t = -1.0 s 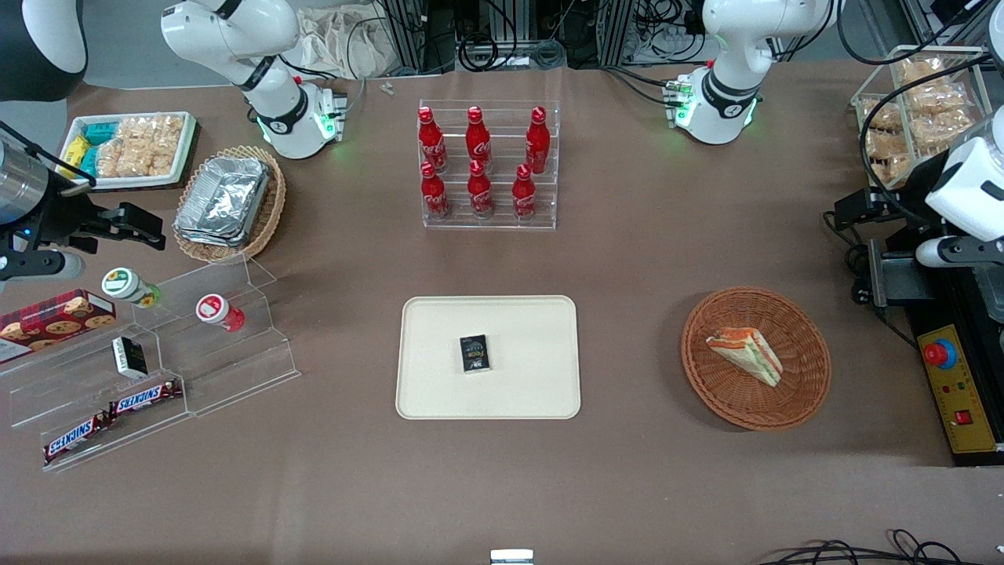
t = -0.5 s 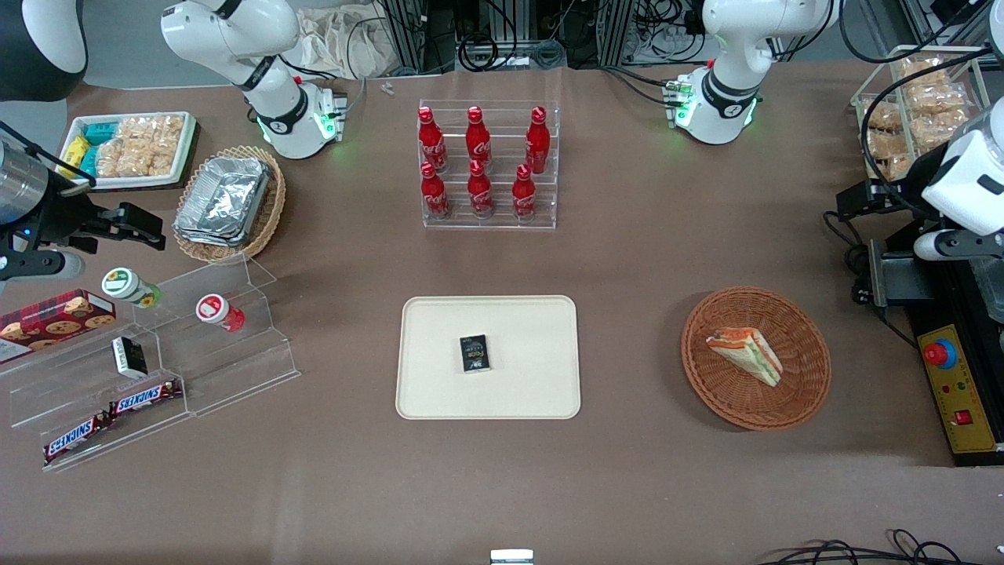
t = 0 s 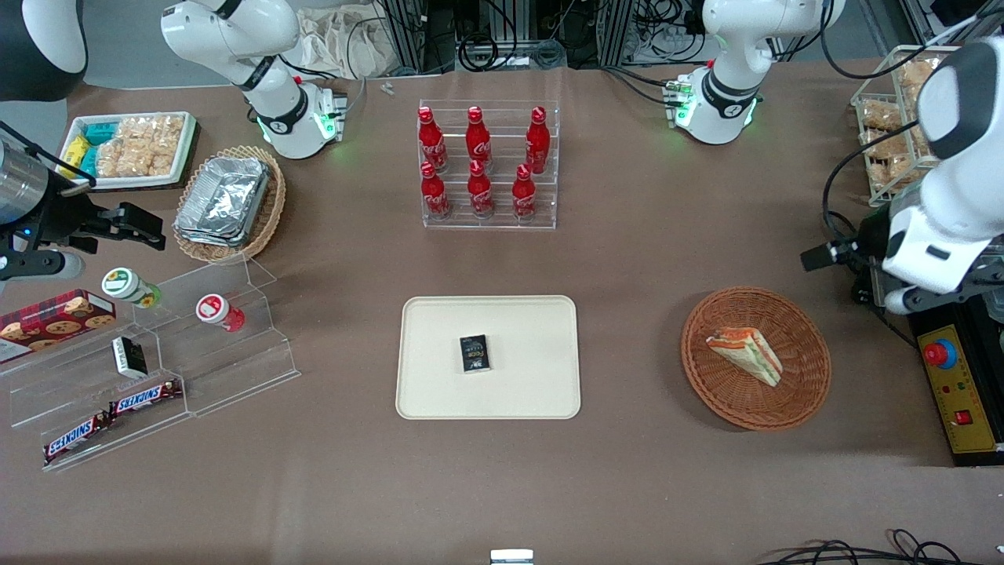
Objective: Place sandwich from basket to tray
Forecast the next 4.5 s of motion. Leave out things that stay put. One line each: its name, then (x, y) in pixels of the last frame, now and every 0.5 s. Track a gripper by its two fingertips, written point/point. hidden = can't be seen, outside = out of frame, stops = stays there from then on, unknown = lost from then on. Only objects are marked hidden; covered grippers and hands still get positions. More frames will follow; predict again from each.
wrapped triangular sandwich: (748, 353) (748, 353) (748, 353) (748, 353) (753, 352) (724, 316) (650, 325) (574, 336) (547, 339) (547, 339)
gripper: (810, 273)/(864, 256) (776, 327)/(813, 299) (755, 364)/(780, 330) (746, 364)/(764, 332) (751, 357)/(758, 346) (728, 313)/(734, 308) (605, 298)/(613, 297) (560, 321)/(567, 321) (543, 328)/(565, 329) (604, 344)/(651, 336)

